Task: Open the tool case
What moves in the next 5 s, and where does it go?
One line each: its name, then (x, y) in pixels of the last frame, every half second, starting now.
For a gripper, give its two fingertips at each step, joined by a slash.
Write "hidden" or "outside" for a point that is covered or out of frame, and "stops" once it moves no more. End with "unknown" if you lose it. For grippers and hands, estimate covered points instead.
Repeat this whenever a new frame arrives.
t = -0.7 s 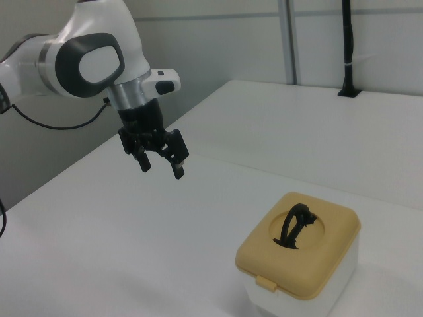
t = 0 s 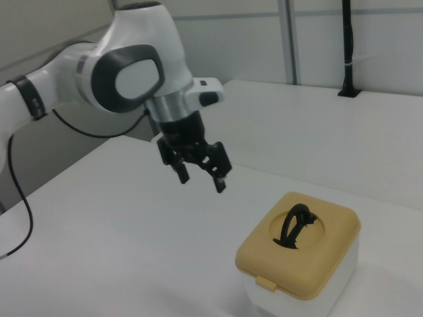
tan lid with black handle: (299, 243) (299, 243) (299, 243) (299, 243) (299, 243) (291, 231) (277, 210) (215, 194) (187, 200) (187, 217) (193, 226)
gripper: (221, 190)/(187, 182) (278, 208)/(240, 202) (300, 228)/(262, 219) (315, 231)/(281, 220) (305, 227)/(291, 223) (298, 224)/(294, 223) (275, 191)/(271, 190) (208, 169)/(205, 168) (174, 182)/(172, 181) (186, 204)/(183, 203) (189, 212)/(186, 211)

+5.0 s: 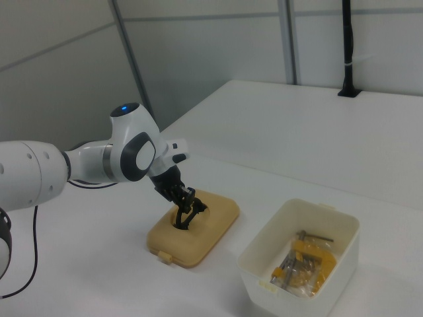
gripper: (189, 212)/(187, 212) (193, 214)/(190, 213) (200, 201)/(183, 196) (204, 186)/(182, 181) (199, 177)/(172, 171) (189, 178)/(160, 172) (191, 181)/(163, 173) (188, 180)/(159, 172) stops

